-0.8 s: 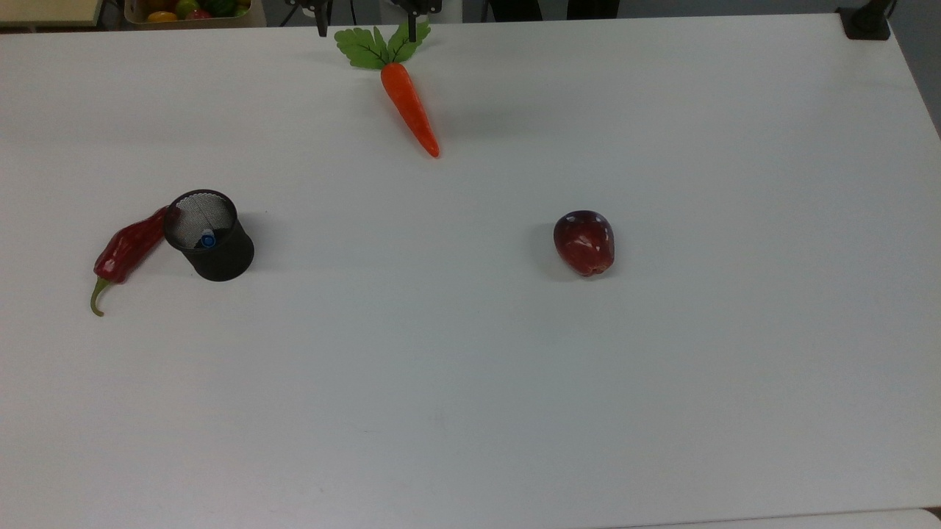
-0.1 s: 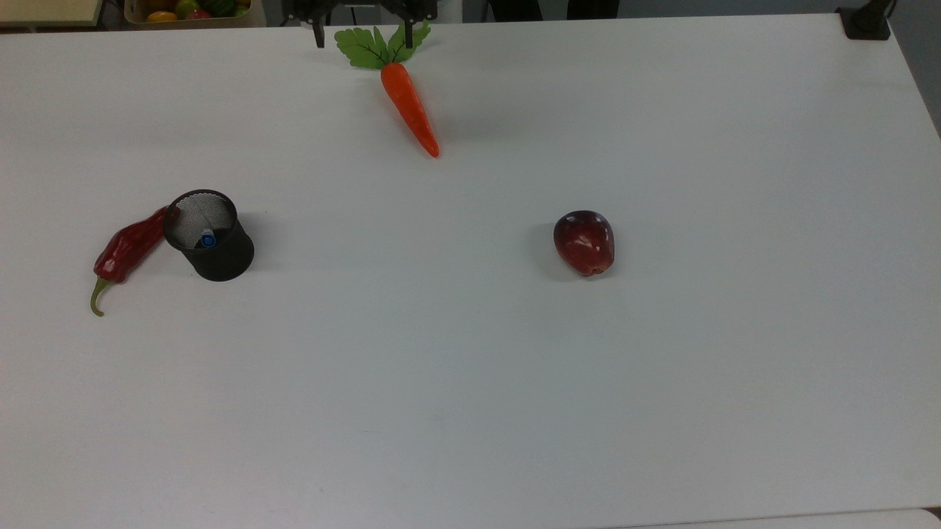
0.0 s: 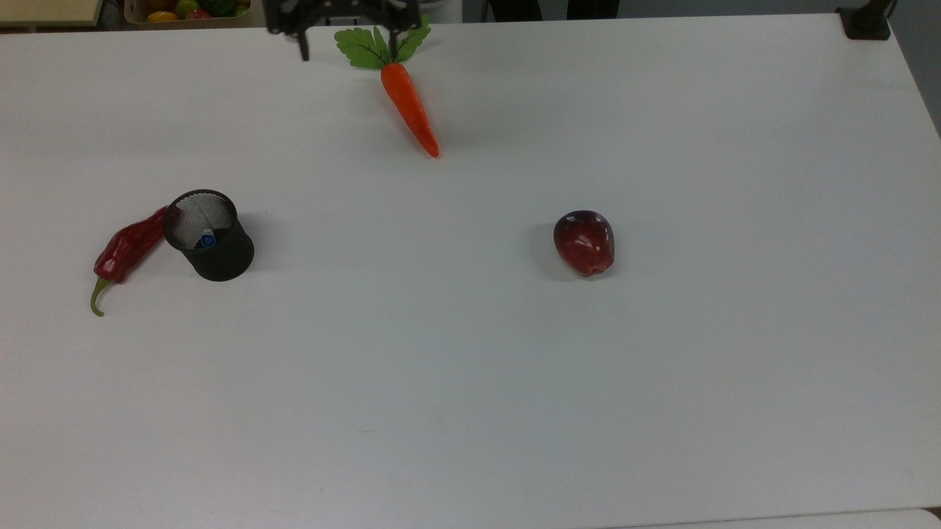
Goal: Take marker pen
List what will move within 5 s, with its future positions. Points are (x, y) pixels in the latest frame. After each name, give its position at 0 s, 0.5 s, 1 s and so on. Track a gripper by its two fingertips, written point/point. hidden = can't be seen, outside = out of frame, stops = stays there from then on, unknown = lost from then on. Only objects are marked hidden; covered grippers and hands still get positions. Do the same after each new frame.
white marker pen with blue cap: (218, 247) (218, 247) (218, 247) (218, 247) (215, 247) (203, 243) (176, 217) (165, 186) (228, 178) (332, 178) (408, 189)
gripper: (313, 55)/(394, 53) (212, 140)/(291, 135) (179, 214)/(249, 210) (183, 241)/(226, 239) (196, 243)/(213, 242) (191, 242)/(205, 241) (154, 215)/(169, 216) (129, 159)/(147, 160) (190, 168)/(206, 170) (332, 179)/(346, 180) (404, 205)/(416, 205)

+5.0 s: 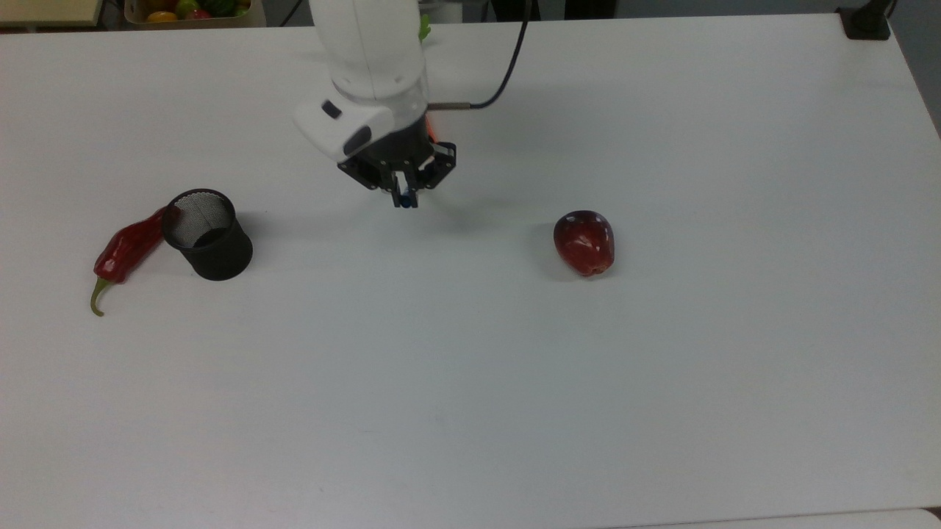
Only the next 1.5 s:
white marker pen with blue cap: (407, 188) (426, 196) (432, 205) (431, 209)
gripper: (401, 203)/(414, 203) (430, 220)/(442, 219) (419, 223)/(456, 222) (393, 208)/(461, 205)

